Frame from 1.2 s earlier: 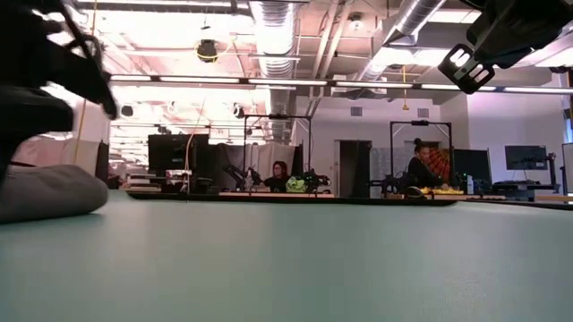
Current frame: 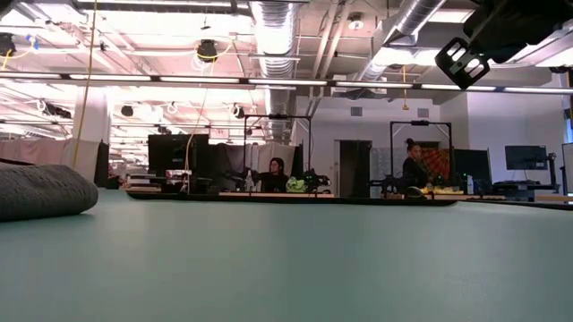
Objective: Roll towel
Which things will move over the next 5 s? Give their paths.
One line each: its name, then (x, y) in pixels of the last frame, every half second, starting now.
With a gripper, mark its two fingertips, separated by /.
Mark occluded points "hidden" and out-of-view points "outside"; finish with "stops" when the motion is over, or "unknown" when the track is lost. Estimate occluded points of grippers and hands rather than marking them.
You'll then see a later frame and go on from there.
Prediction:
left gripper: outside outside outside outside outside outside (122, 25)/(136, 48) (93, 25)/(120, 51) (88, 33)/(119, 57) (90, 43)/(120, 65) (91, 51)/(122, 71)
right gripper: (469, 46)/(473, 48) (477, 38)/(481, 41) (477, 35)/(480, 38) (476, 35)/(480, 38) (461, 44)/(464, 47) (442, 56)/(444, 59) (424, 68)/(424, 71) (426, 55)/(427, 59) (431, 79)/(432, 83) (437, 112)/(438, 116) (443, 141)/(444, 144)

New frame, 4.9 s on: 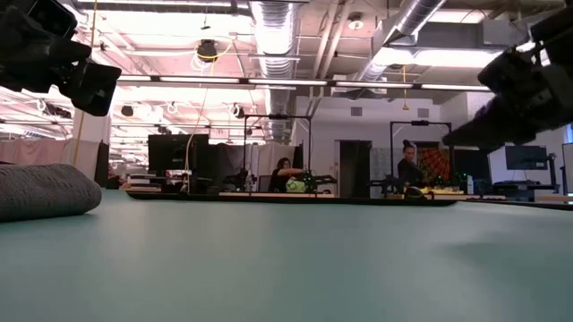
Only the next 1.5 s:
right gripper: (442, 139)/(443, 142) (447, 149)/(448, 153) (450, 157)/(451, 161) (450, 157)/(451, 161)

